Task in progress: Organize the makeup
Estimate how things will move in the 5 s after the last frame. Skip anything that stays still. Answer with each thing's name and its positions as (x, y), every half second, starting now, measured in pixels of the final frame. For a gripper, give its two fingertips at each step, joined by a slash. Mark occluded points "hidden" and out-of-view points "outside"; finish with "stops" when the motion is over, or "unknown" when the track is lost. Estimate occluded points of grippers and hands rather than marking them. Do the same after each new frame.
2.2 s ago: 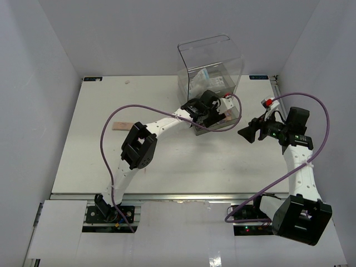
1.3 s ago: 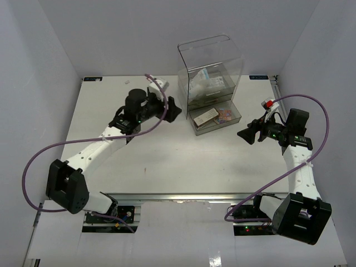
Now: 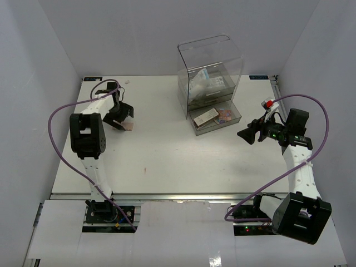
pink rectangular makeup palette: (123, 126) (123, 127) (124, 127) (140, 123) (173, 120) (212, 124) (220, 118) (223, 116) stops
robot's left gripper: (124, 130)/(131, 118) (121, 133)/(129, 121) (119, 131)/(123, 124) (130, 130)/(135, 123) (174, 118)/(180, 118) (209, 117)/(215, 124) (217, 108)/(222, 116) (221, 100)/(227, 108) (218, 107)/(224, 114) (224, 106)/(229, 112) (226, 105)/(232, 112)
robot's right gripper: (238, 132)/(248, 125) (238, 132)/(248, 125) (238, 132)/(248, 124) (238, 132)/(248, 124) (239, 132)/(250, 124) (241, 131)/(252, 124) (242, 131)/(253, 124) stops

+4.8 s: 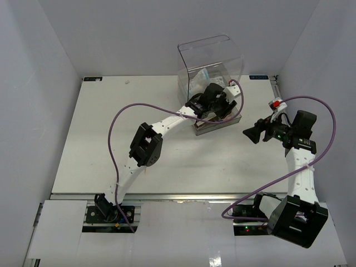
clear plastic drawer: (215, 117) (215, 117) (215, 117) (215, 117) (215, 117) (215, 117) (215, 117) (215, 117) (214, 116) (210, 106) (208, 102)
robot's left gripper: (226, 105)/(231, 112) (228, 103)/(233, 109) (230, 103)/(236, 109) (226, 109)/(232, 115) (220, 111)/(226, 117) (217, 109)/(225, 118) (216, 106)/(224, 115) (212, 138)/(214, 140) (218, 138)/(219, 139) (214, 123)/(220, 130) (201, 112)/(212, 121)

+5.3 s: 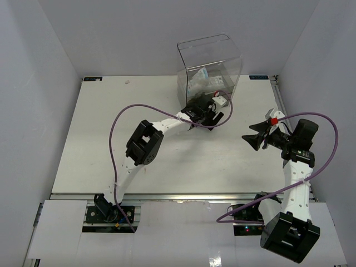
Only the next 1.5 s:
robot's left gripper: (203, 114)/(214, 124) (198, 113)/(209, 125) (146, 117)/(162, 128) (140, 121)/(156, 131)
robot's right gripper: (242, 135)/(249, 126) (244, 135)/(252, 126) (247, 136)/(260, 128) (254, 130)/(270, 127)

